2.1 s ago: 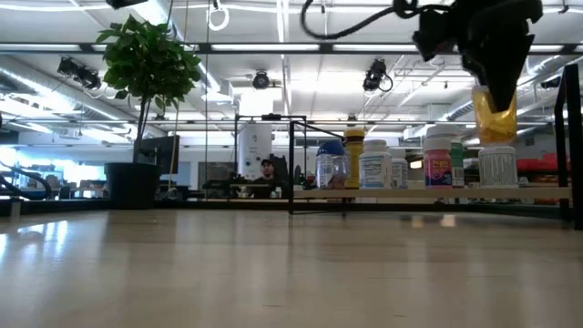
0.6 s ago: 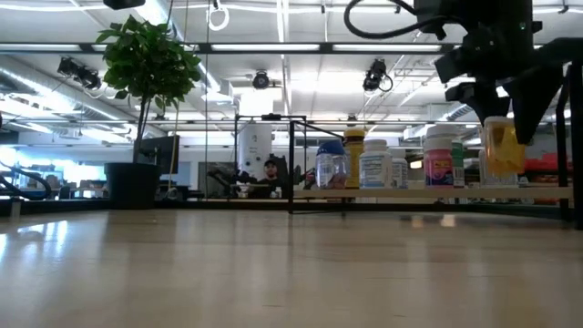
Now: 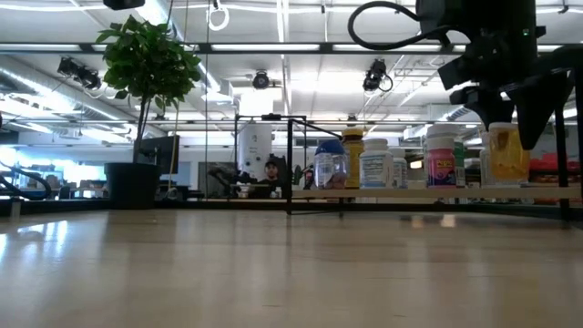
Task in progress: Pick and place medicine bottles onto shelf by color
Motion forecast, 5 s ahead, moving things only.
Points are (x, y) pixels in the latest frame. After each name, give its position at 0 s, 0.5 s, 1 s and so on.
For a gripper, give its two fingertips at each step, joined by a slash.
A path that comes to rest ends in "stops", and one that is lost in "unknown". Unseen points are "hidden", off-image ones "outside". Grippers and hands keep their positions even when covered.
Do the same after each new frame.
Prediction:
robot's right gripper: (529, 149)/(503, 151) (533, 149)/(509, 151) (531, 137)/(501, 141) (495, 88)/(480, 97) (424, 18)/(431, 42) (392, 19)/(397, 46) (371, 67)/(377, 91) (361, 3)/(366, 19) outside outside outside

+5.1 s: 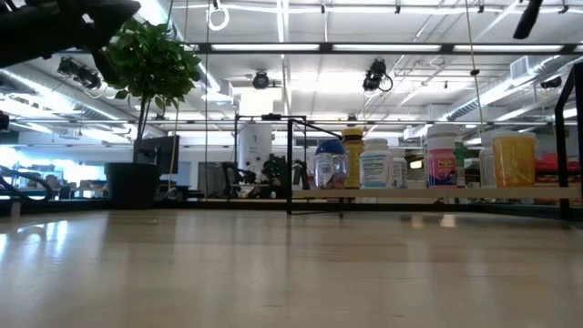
robot's left gripper: (141, 1)/outside (147, 15)/(145, 10) stops

